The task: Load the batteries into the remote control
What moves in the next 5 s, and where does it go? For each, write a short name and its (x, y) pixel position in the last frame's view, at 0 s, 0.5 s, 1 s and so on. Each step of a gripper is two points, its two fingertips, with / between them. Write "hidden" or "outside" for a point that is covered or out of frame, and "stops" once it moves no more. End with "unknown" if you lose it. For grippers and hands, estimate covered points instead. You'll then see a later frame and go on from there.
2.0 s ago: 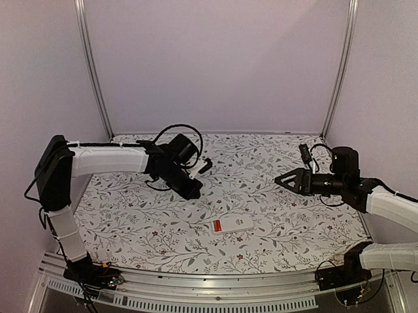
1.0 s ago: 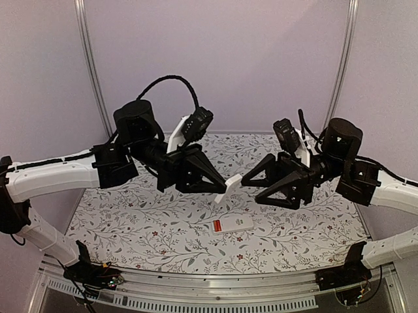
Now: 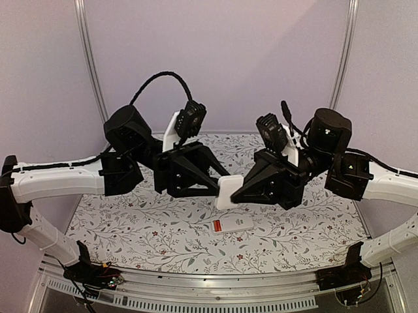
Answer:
white battery cover: (229, 192) (229, 186) (222, 212) hidden hidden (215, 218) (216, 221) (216, 224) stops
robot's left gripper: (231, 181)/(218, 189) (185, 137)/(191, 170) (207, 193)/(215, 228) (216, 203)/(219, 231) (219, 209)/(221, 228) (212, 208)/(216, 225) (211, 221)/(215, 235) (215, 218)/(218, 231) (213, 220)/(215, 234) stops
robot's right gripper: (231, 197)/(231, 197) (230, 187)/(230, 187) (223, 210)/(223, 210) (221, 218)/(221, 218) (221, 219)/(221, 219) (237, 203)/(242, 206) (239, 202)/(241, 204) (235, 205)/(236, 206) (229, 211)/(229, 211) (222, 220)/(223, 220) (217, 222)/(217, 223)

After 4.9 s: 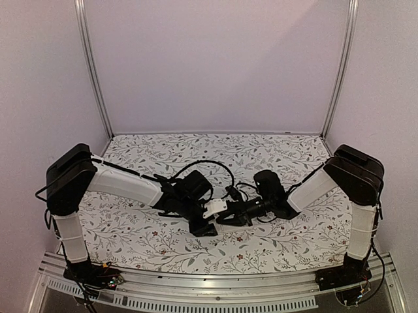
robot's left gripper: (213, 221)/(216, 234) (213, 221)/(215, 234) (212, 221)/(215, 235) (212, 218)/(216, 237) (204, 201)/(212, 224) (186, 191)/(203, 204) (191, 214)/(204, 216) (204, 222)/(214, 223) (208, 225)/(216, 226) (212, 224)/(217, 224) (214, 224)/(218, 224)
robot's right gripper: (217, 221)/(218, 221) (216, 223)/(217, 224) (216, 222)/(219, 225) (215, 221)/(220, 225) (215, 221)/(220, 225) (218, 207)/(222, 210) (254, 209)/(259, 211) (254, 220)/(260, 222) (250, 219)/(255, 221) (249, 221)/(253, 223) (249, 222)/(253, 224)

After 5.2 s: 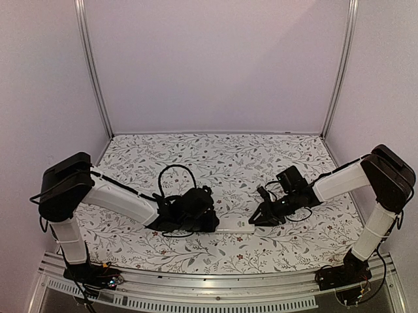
white remote control: (234, 226) (234, 226) (234, 226) (234, 226) (234, 226) (239, 213) (250, 188) (251, 182) (249, 179) (243, 181) (244, 199)
white battery cover: (219, 226) hidden hidden hidden hidden hidden (236, 200) (239, 199) (239, 197) (236, 195) hidden
robot's left gripper: (214, 224)/(219, 224) (204, 207)/(226, 215) (213, 196)/(227, 218) (226, 213)/(230, 234) (229, 220)/(230, 233) (227, 216)/(229, 229) (243, 190)/(244, 203) (248, 180)/(247, 193) (247, 176)/(247, 192) (198, 154)/(214, 167) (169, 165)/(192, 174)
robot's right gripper: (249, 223)/(252, 224) (253, 206)/(262, 212) (268, 188)/(280, 193) (291, 173)/(306, 176) (292, 180)/(306, 182) (287, 182)/(298, 181) (280, 171)/(279, 162) (253, 183)/(251, 169) (250, 177)/(249, 167) (238, 173)/(246, 168) (235, 193)/(248, 188)

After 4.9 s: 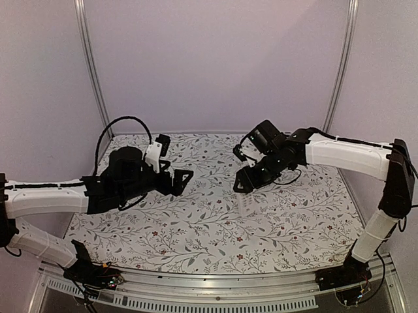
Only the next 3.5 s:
white remote control: (244, 198) (241, 206) (238, 206) (237, 206) (237, 206) (237, 206) (233, 206) (229, 206)
robot's left gripper: (170, 164)/(192, 173) (167, 171)/(189, 180) (162, 168)/(184, 176) (160, 166)/(183, 174) (161, 168)/(183, 176) (161, 166)/(184, 173) (163, 166)/(185, 174) (167, 162)/(189, 168)
robot's right gripper: (235, 190)/(247, 186) (231, 200)/(243, 195) (228, 201)/(240, 196) (221, 203)/(238, 196) (250, 187)/(268, 181) (254, 197)/(272, 186) (245, 212)/(263, 200) (241, 218)/(259, 207)

